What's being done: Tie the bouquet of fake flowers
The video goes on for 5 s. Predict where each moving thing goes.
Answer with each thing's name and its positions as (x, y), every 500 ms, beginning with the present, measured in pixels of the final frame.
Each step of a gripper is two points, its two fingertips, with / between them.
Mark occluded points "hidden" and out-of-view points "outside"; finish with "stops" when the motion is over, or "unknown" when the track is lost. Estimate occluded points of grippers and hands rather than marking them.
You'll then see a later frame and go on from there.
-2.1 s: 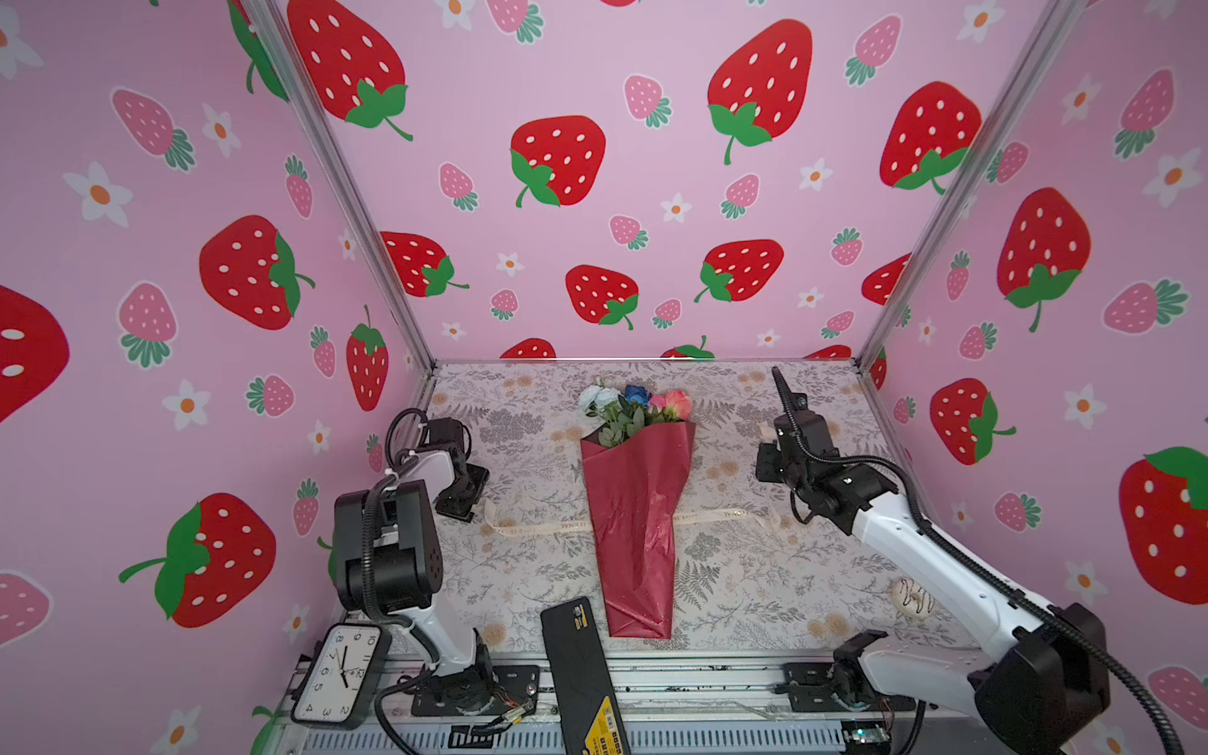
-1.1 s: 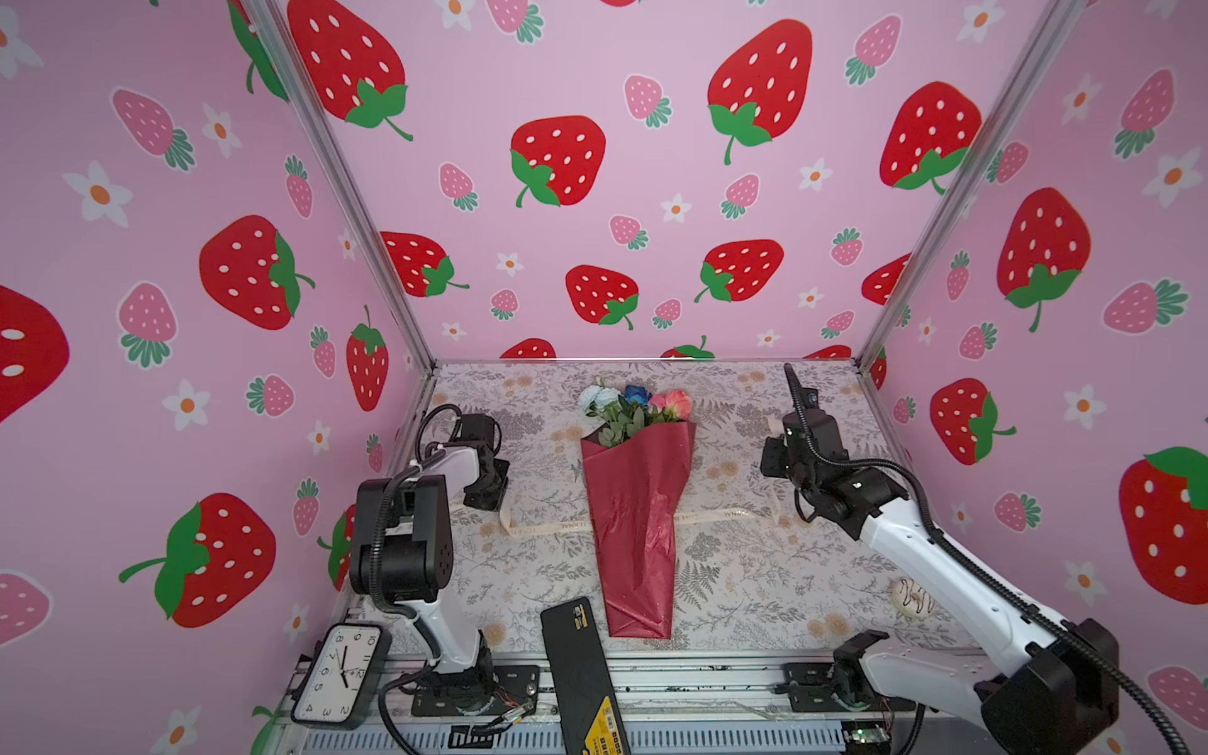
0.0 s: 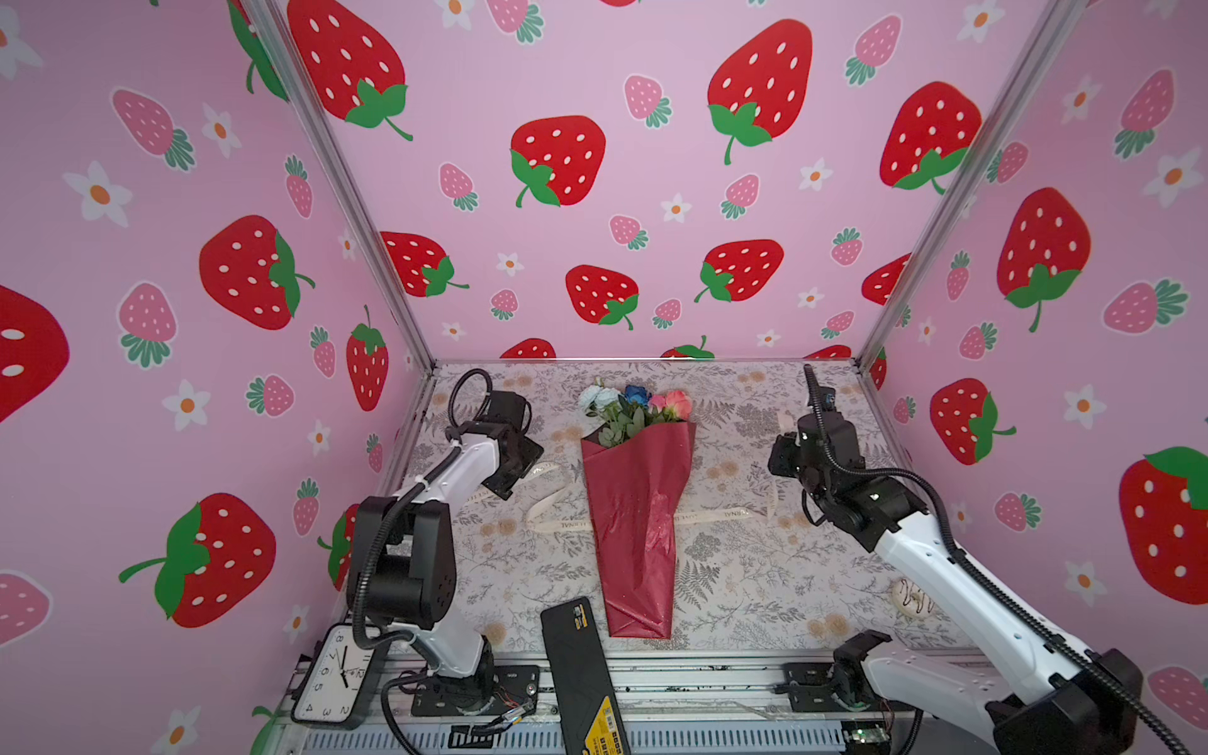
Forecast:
cream ribbon: (615, 510) (593, 506) (593, 506) (593, 506) (593, 506) (593, 506) (593, 504) (608, 498) (651, 483) (657, 472) (636, 461)
left gripper: (523, 478)/(528, 474) (438, 517)/(444, 512) (415, 513)/(421, 508) (413, 514)/(419, 509) (411, 515)/(416, 509) (410, 515)/(415, 510) (413, 523)/(419, 517) (404, 483)/(410, 478) (421, 410)/(423, 404) (449, 351)/(447, 344) (544, 342)/(544, 336)
right gripper: (772, 470)/(778, 474) (768, 470)/(774, 474) (766, 470)/(772, 474) (767, 469)/(773, 473) (768, 468)/(774, 472) (780, 464)/(785, 468) (780, 464)/(785, 468) (817, 432)/(821, 438) (893, 396)/(897, 402) (874, 332)/(878, 338) (702, 313)/(704, 319)

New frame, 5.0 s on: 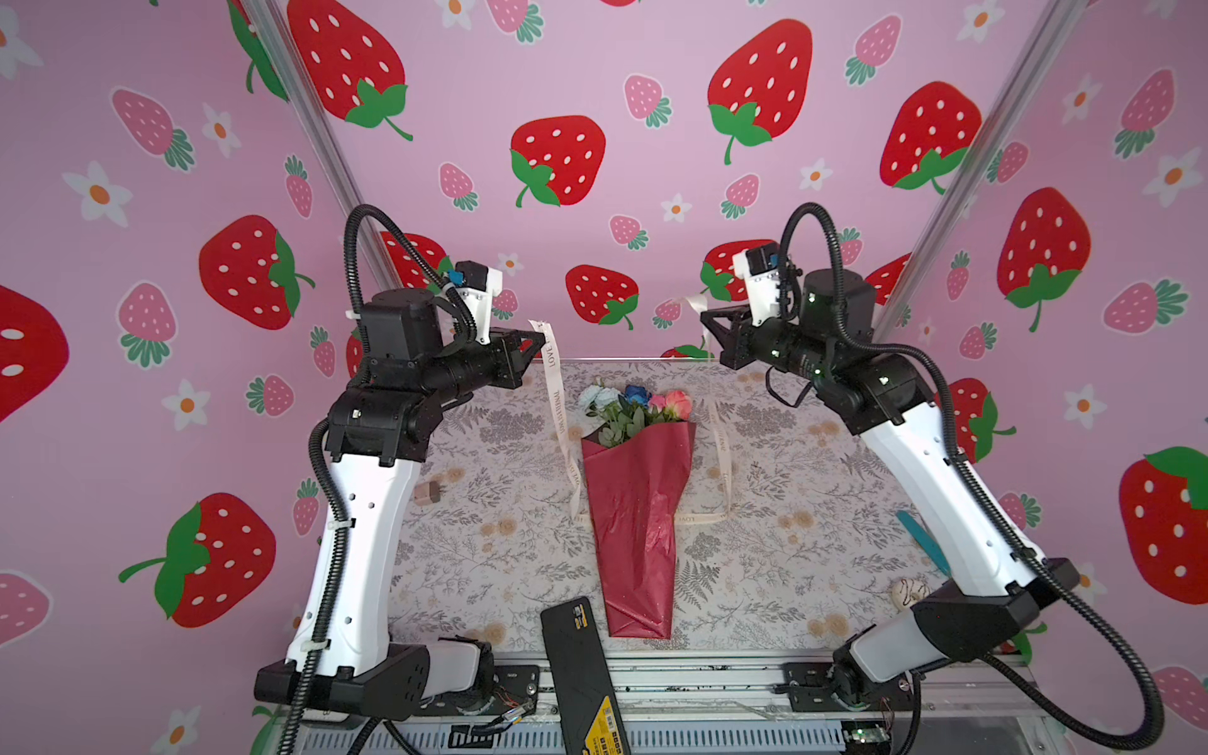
cream ribbon: (636, 461) (626, 453) (613, 436) (605, 431) (595, 462) (590, 480) (587, 491) stops
left gripper: (544, 342)/(544, 336) (551, 323)/(551, 317) (546, 287)/(546, 281) (542, 273)/(542, 267) (560, 320)/(560, 315) (574, 345)/(574, 340) (581, 357)/(581, 351) (576, 347)/(576, 342) (578, 349)/(578, 344) (575, 350)/(575, 346) (565, 352)/(565, 347)
right gripper: (702, 313)/(704, 319) (632, 342)/(634, 348) (576, 364)/(578, 372) (567, 387)/(569, 394) (547, 431)/(549, 437) (608, 435)/(614, 445) (613, 461)/(622, 472) (534, 514)/(548, 527) (513, 515)/(527, 528) (519, 515)/(528, 524) (527, 514)/(535, 522)

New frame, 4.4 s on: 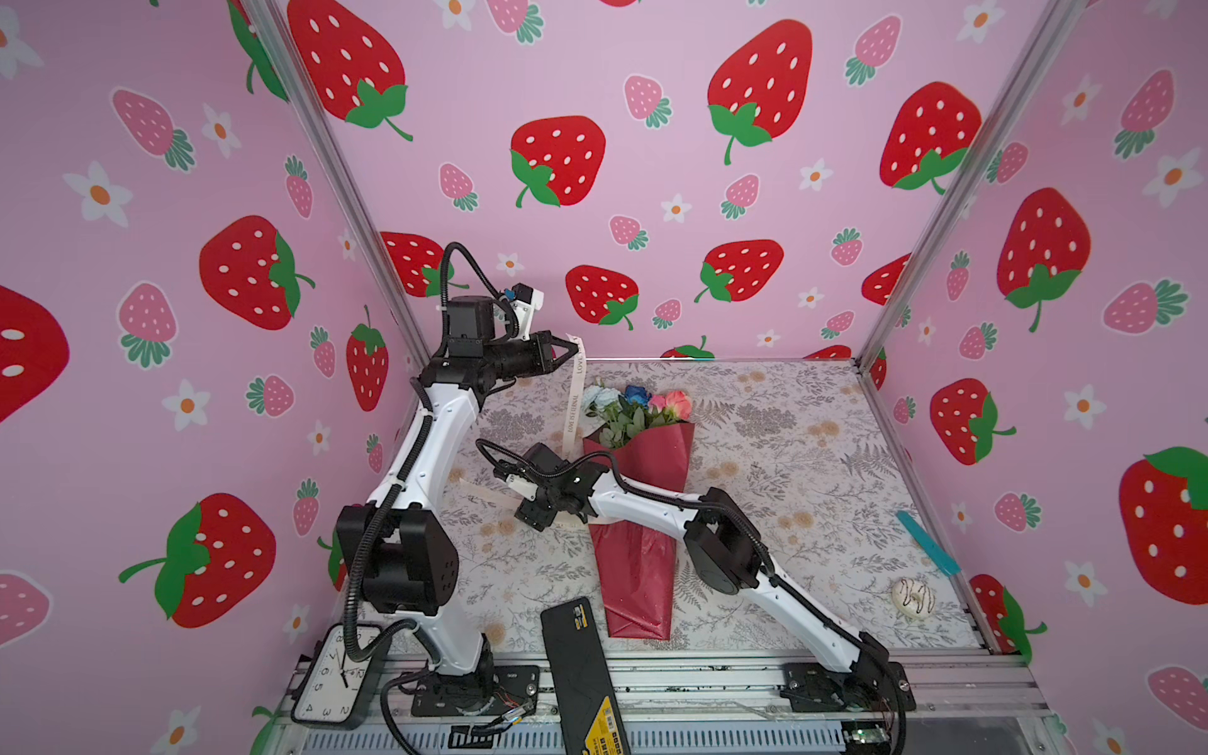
cream ribbon: (587, 491) (588, 493) (590, 495) (592, 496) (596, 491) (599, 494) (600, 513) (604, 527) stops
left gripper: (578, 349)/(578, 345) (567, 351)/(567, 347) (556, 353)/(556, 348) (539, 360)/(539, 354) (498, 385)/(498, 379) (462, 417)/(462, 409) (448, 464)/(453, 450) (457, 477)/(468, 459) (598, 465)/(600, 442) (621, 500)/(627, 482) (624, 522)/(635, 508)
right gripper: (517, 515)/(527, 525) (525, 514)/(533, 523) (533, 513)/(540, 521) (552, 504)/(557, 511) (612, 465)/(616, 471) (659, 444)/(663, 450) (647, 481)/(649, 487) (664, 549)/(667, 554) (680, 564)/(683, 570) (682, 559)/(686, 564) (679, 548)/(683, 554)

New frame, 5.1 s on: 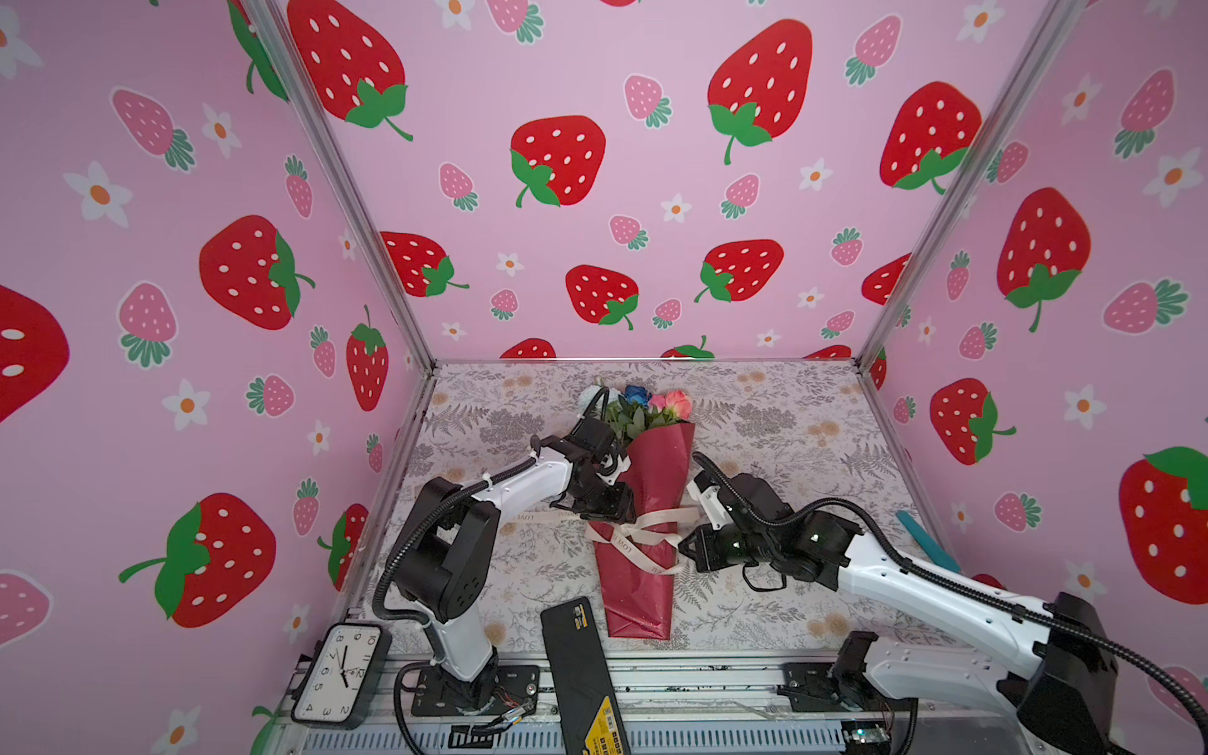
left gripper: (623, 525)/(634, 512) (620, 531)/(630, 520) (618, 537)/(626, 529) (627, 539)/(637, 527) (650, 536)/(662, 521) (653, 533)/(662, 522) (651, 525)/(658, 517) (649, 515)/(656, 509) (648, 506)/(654, 500) stops
right gripper: (678, 545)/(681, 551) (677, 539)/(681, 544) (676, 532)/(680, 537) (685, 521)/(689, 527) (690, 513)/(694, 519) (689, 514)/(693, 519) (689, 517)/(693, 522) (682, 528)/(686, 534) (686, 554)/(690, 559) (685, 549)/(689, 555) (683, 525)/(687, 530)

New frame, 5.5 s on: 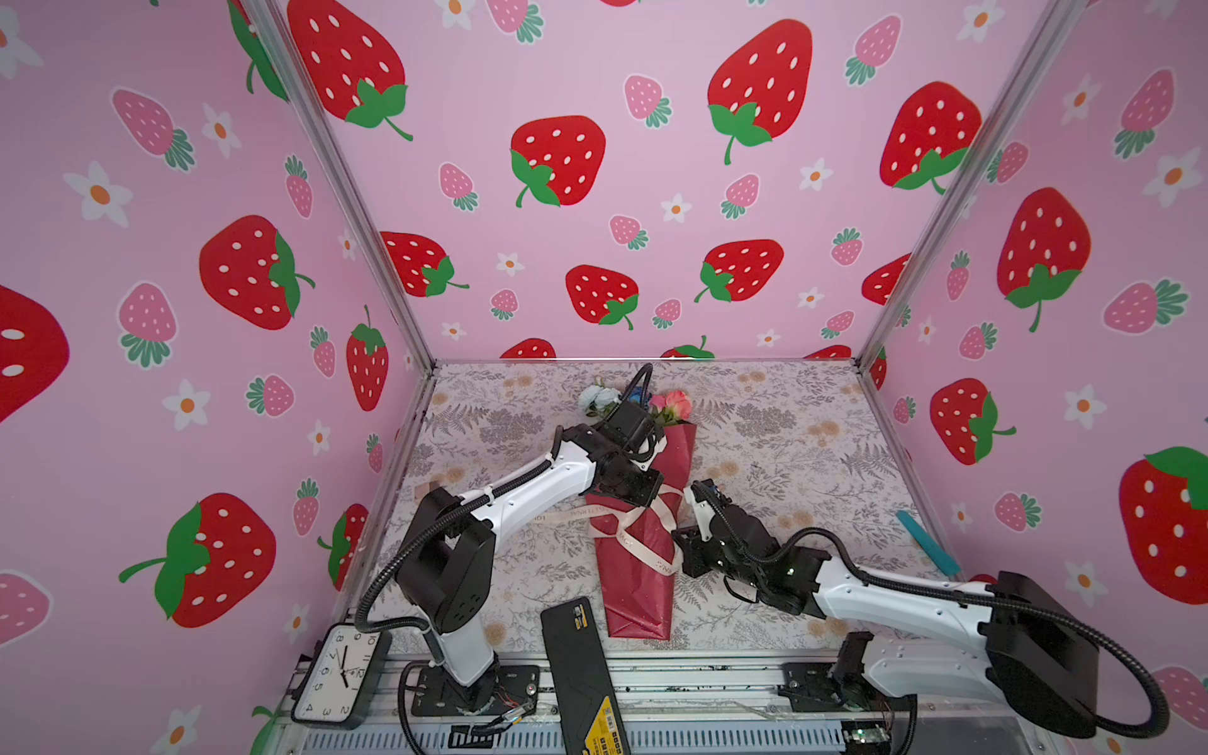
left gripper: (647, 504)/(653, 498) (649, 504)/(654, 498) (636, 494)/(642, 488) (641, 493)/(648, 485) (640, 494)/(648, 487) (633, 495)/(641, 487) (630, 495)/(638, 487) (634, 493)/(642, 485) (636, 493)/(644, 485) (630, 491)/(638, 483) (617, 477)/(623, 470)
right gripper: (672, 532)/(676, 538) (670, 527)/(673, 532) (667, 518)/(670, 524) (665, 517)/(668, 523) (663, 517)/(667, 523) (662, 517)/(666, 523) (662, 517)/(666, 523) (661, 515)/(664, 521) (659, 513)/(662, 519) (657, 513)/(662, 519) (649, 493)/(654, 500)

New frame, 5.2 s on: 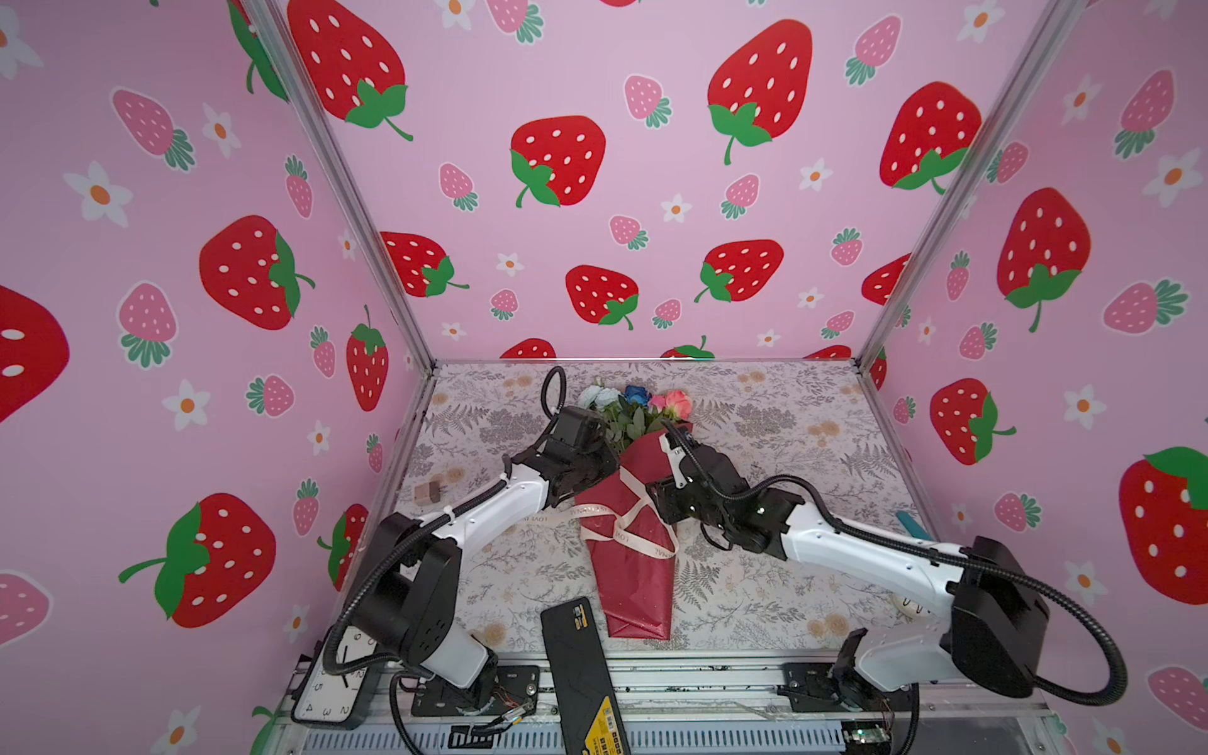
left gripper: (611, 472)/(617, 464) (577, 489)/(586, 477) (557, 507)/(568, 492) (557, 509)/(568, 494) (557, 510)/(568, 495) (573, 495)/(580, 477) (622, 464)/(626, 444) (658, 442)/(663, 427) (656, 427)/(659, 418) (661, 422)/(663, 415) (666, 421)/(668, 415)
right gripper: (646, 485)/(651, 493) (619, 474)/(629, 486) (605, 472)/(618, 486) (609, 472)/(621, 482) (616, 472)/(623, 477) (624, 452)/(629, 455) (641, 416)/(646, 420) (659, 401)/(663, 410) (669, 409)/(676, 425) (670, 433)/(681, 456) (651, 453)/(661, 476)

